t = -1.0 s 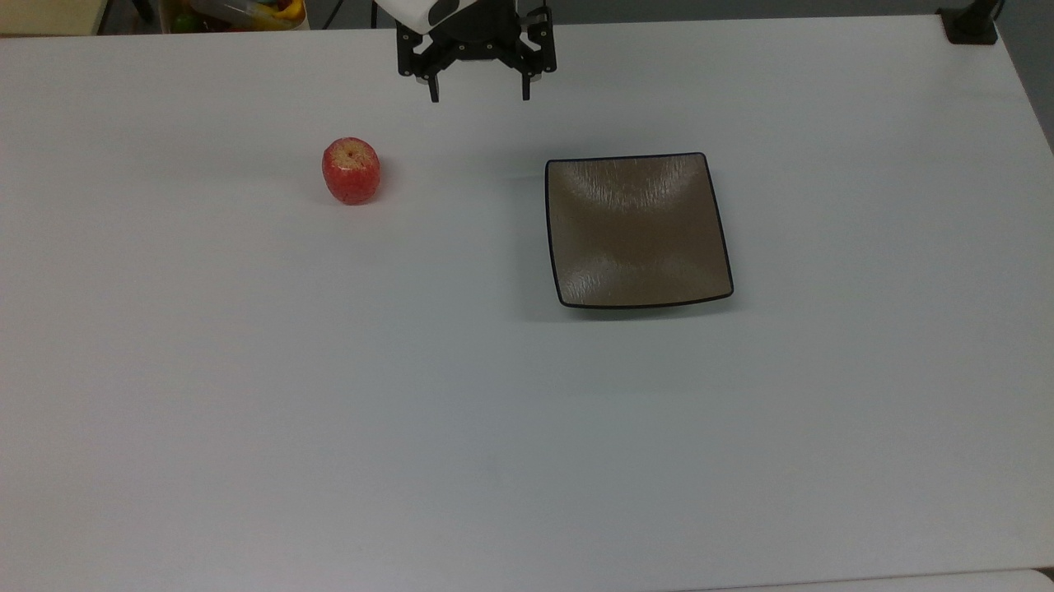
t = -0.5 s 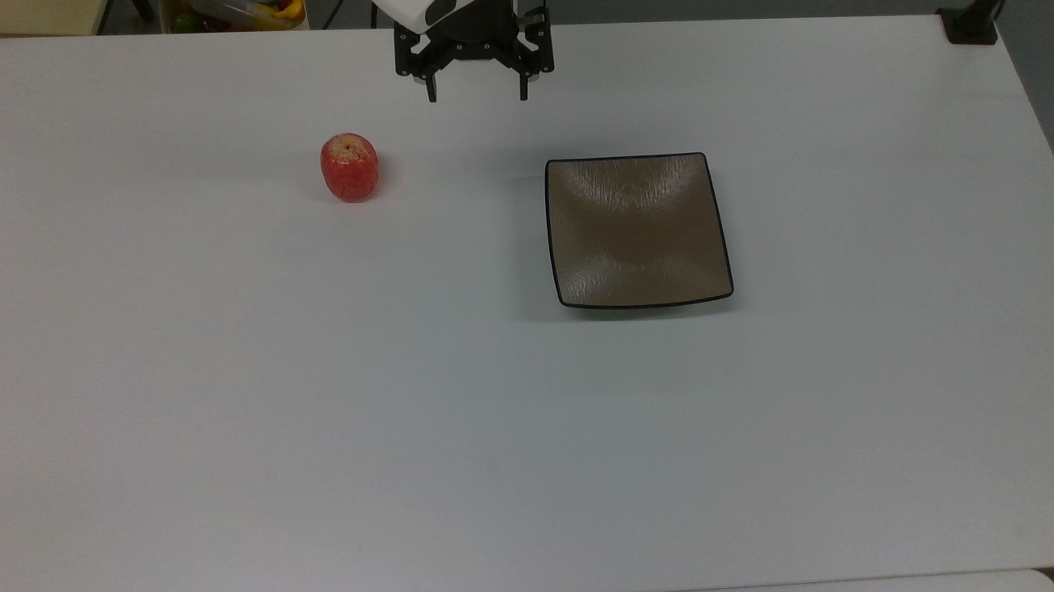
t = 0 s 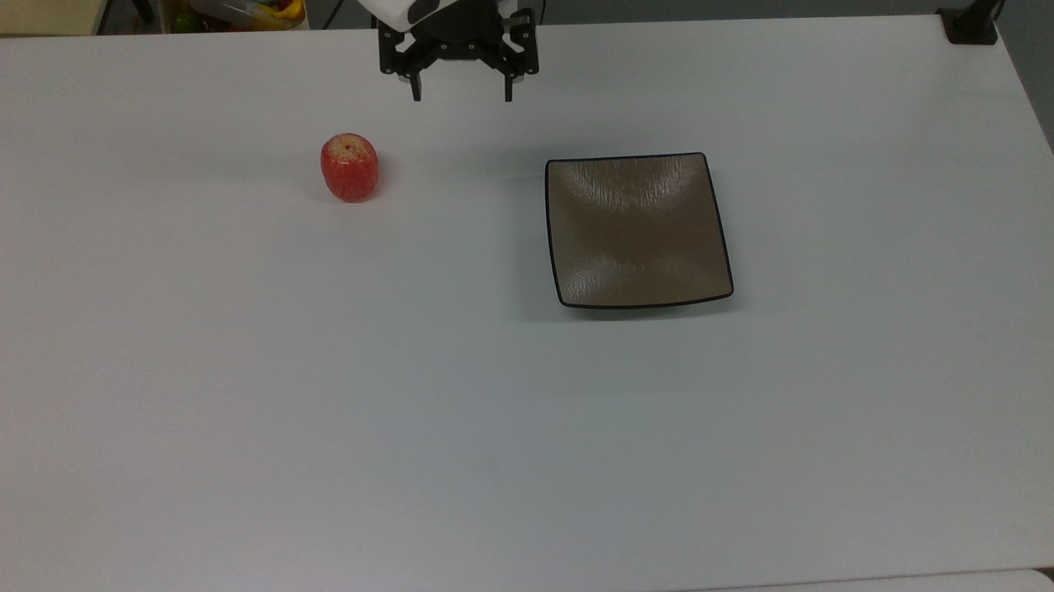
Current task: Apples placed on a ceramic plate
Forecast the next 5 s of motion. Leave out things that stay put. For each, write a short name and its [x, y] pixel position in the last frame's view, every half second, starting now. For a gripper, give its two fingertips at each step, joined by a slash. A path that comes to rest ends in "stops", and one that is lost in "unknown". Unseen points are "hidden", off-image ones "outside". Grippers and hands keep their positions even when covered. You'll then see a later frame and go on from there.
red apple: [349, 168] [349, 168] [349, 168] [349, 168] [349, 168] [349, 168] [346, 172] [342, 175] [363, 179] [453, 188] [556, 200]
gripper: [421, 94]/[503, 95] [361, 90]/[443, 95] [298, 84]/[379, 90] [265, 98]/[343, 106] [273, 132]/[347, 139] [291, 146]/[362, 150] [309, 151]/[377, 152] [316, 158]/[365, 159] [328, 159]/[378, 160] [426, 171]/[479, 174] [532, 178]/[583, 178]

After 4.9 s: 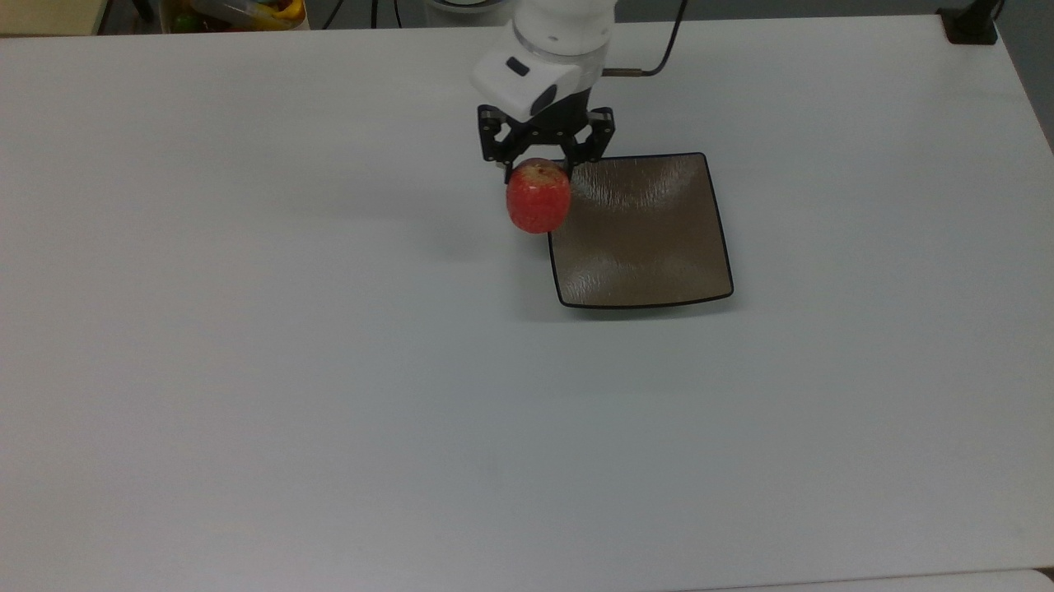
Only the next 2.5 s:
red apple: [538, 196] [600, 210] [610, 220] [618, 227] stops
gripper: [509, 178]/[561, 179] [574, 190]/[626, 189] [571, 195]/[641, 194] [532, 181]/[606, 185] [440, 127]/[519, 134] [398, 99]/[481, 105]

